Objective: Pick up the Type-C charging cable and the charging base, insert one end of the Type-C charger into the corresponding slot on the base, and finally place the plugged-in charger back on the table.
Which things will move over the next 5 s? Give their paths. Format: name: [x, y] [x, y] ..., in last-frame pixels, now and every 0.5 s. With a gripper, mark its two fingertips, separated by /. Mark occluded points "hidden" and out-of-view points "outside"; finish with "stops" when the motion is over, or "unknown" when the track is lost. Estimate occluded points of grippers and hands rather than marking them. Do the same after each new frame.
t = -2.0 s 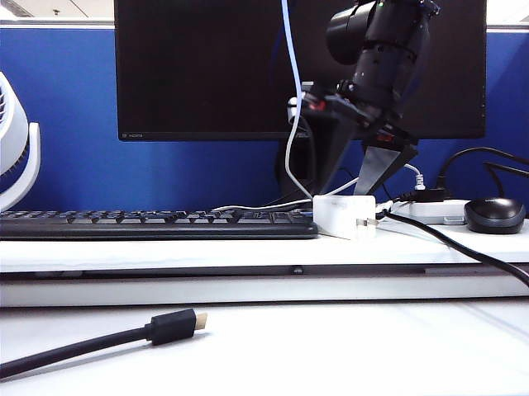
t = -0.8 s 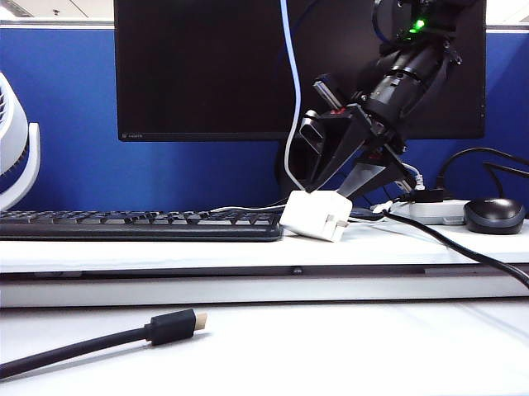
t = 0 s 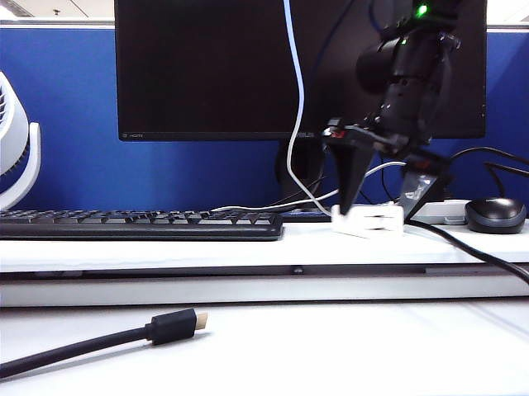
white charging base: [368, 221] [373, 215] [375, 207] hidden hidden hidden hidden hidden hidden hidden hidden
white Type-C cable: [299, 116] [299, 116] [299, 116] [300, 116] [303, 116] [310, 114] [322, 111] [324, 109] stops
robot's right gripper: [343, 217]/[399, 230] [350, 236]/[404, 230] [365, 215]/[393, 215] outside outside stops

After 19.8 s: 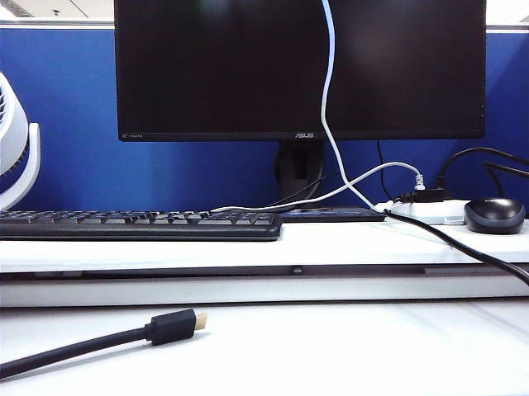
white Type-C cable: [323, 109] [323, 109] [322, 109] [321, 109] [319, 109] [317, 109] [314, 109] stops

